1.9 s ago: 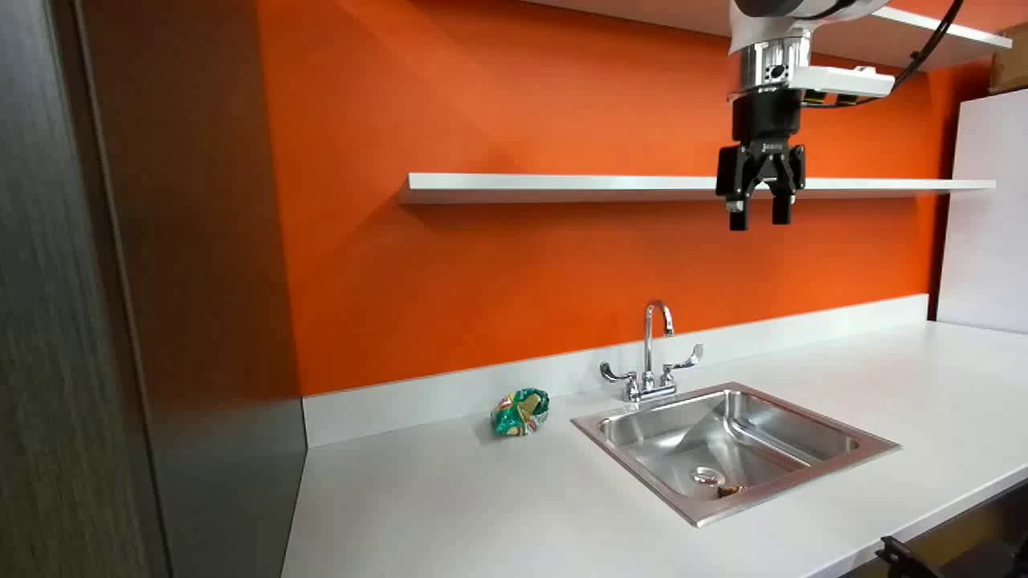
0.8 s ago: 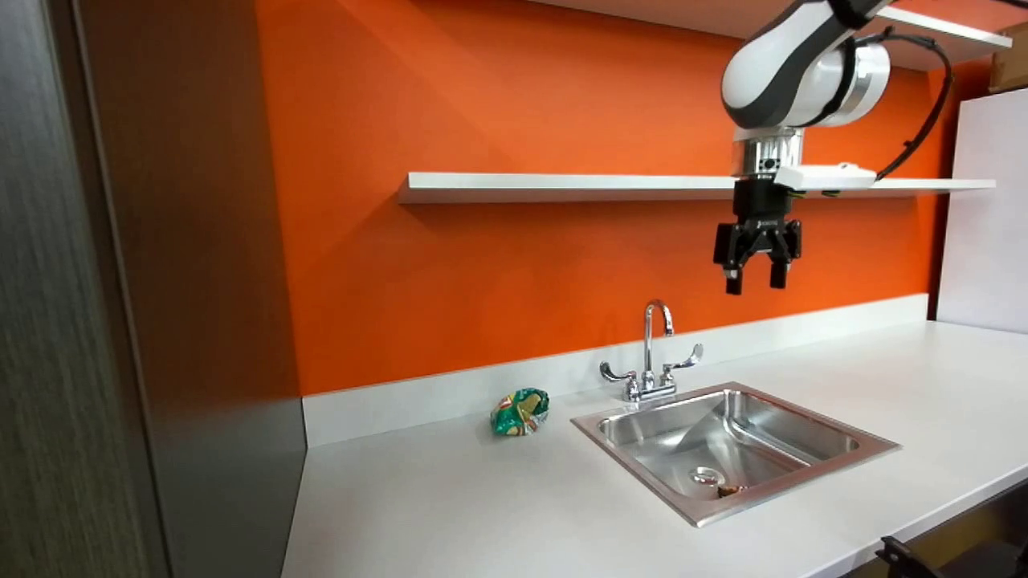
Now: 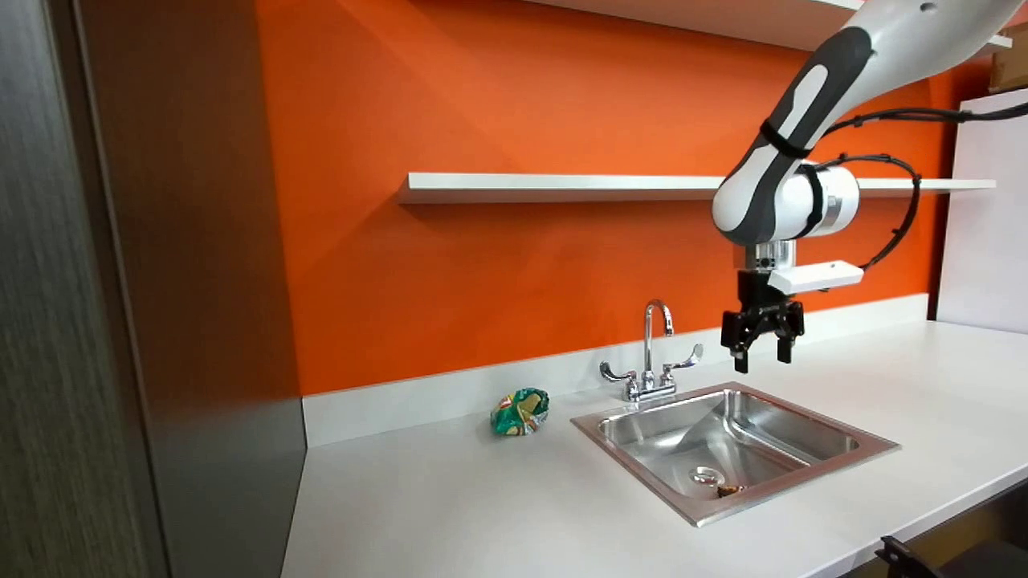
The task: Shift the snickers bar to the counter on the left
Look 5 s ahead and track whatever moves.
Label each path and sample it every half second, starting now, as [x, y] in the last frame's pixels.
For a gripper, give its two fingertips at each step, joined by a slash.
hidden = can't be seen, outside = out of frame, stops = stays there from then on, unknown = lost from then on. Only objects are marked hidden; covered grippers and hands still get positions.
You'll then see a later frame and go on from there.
gripper: [781, 361]/[745, 372] [784, 397]/[748, 410] [784, 429]/[749, 443] [787, 447]/[753, 463] [787, 447]/[753, 463] [786, 449]/[753, 465] [780, 451]/[748, 468] [767, 455]/[736, 472] [763, 463]/[735, 481] [763, 464]/[742, 486] [759, 466]/[744, 489]

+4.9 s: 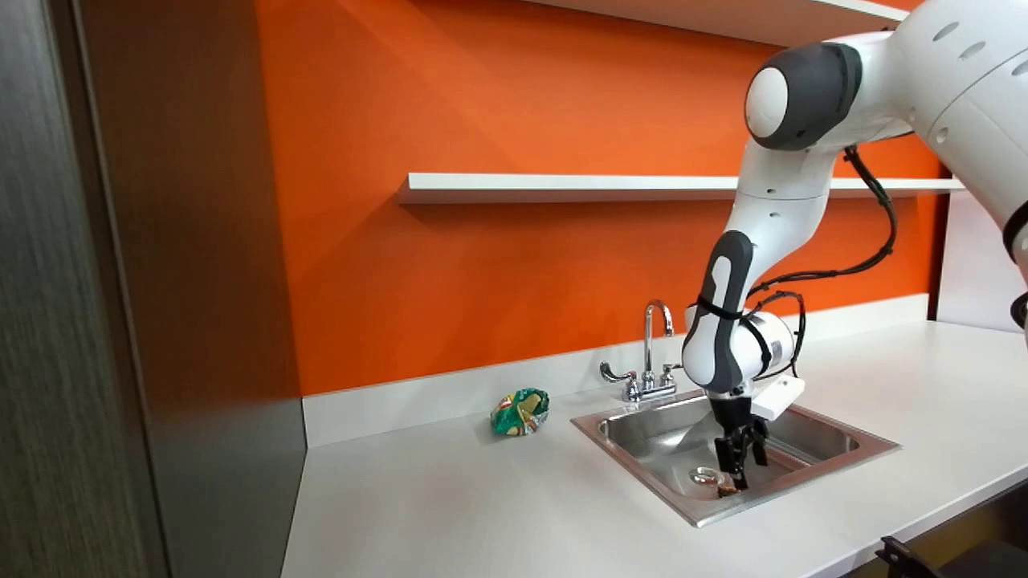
Snickers bar: [750, 496] [750, 496] [750, 496] [750, 496] [750, 496] [750, 496] [749, 495] [744, 476] [735, 458] [716, 442] [697, 427]
gripper: [760, 465]/[744, 489] [752, 469]/[743, 493] [744, 472]/[743, 497] [744, 475]/[744, 500] [746, 480]/[746, 505] [750, 496]/[750, 507] [751, 500]/[751, 505] [744, 483]/[744, 488] [732, 458]/[732, 463] [718, 434]/[717, 439] [695, 420]/[694, 425]

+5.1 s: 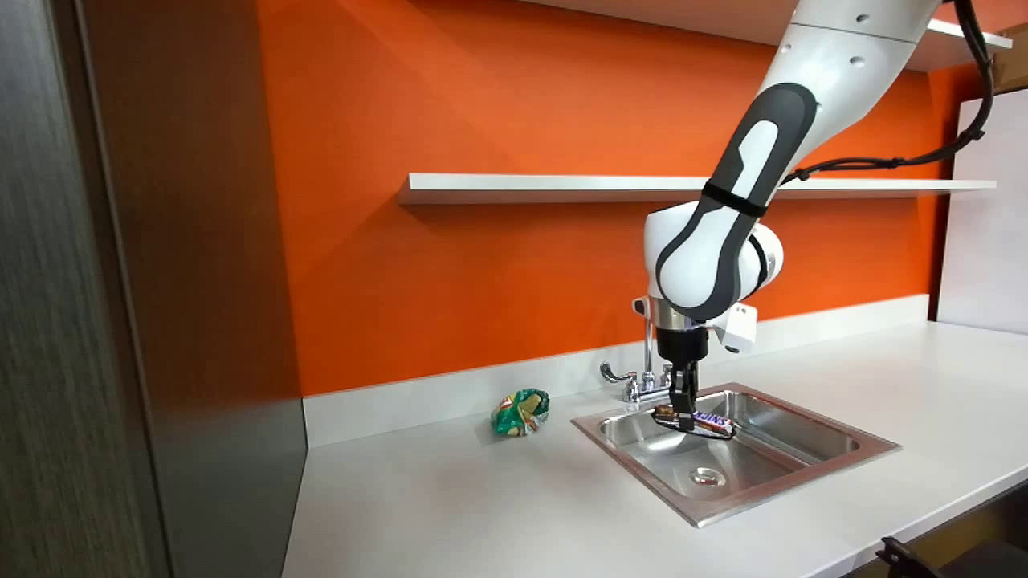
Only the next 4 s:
Snickers bar: [692, 422] [665, 440] [657, 464] [651, 482] [645, 496] stops
gripper: [687, 421]/[686, 427] [658, 438]/[657, 444] [649, 462]/[648, 468] [645, 481]/[644, 488] [640, 486]/[639, 498] [640, 469]/[632, 499] [654, 449]/[633, 477] [694, 433]/[659, 454] [726, 429]/[682, 446]

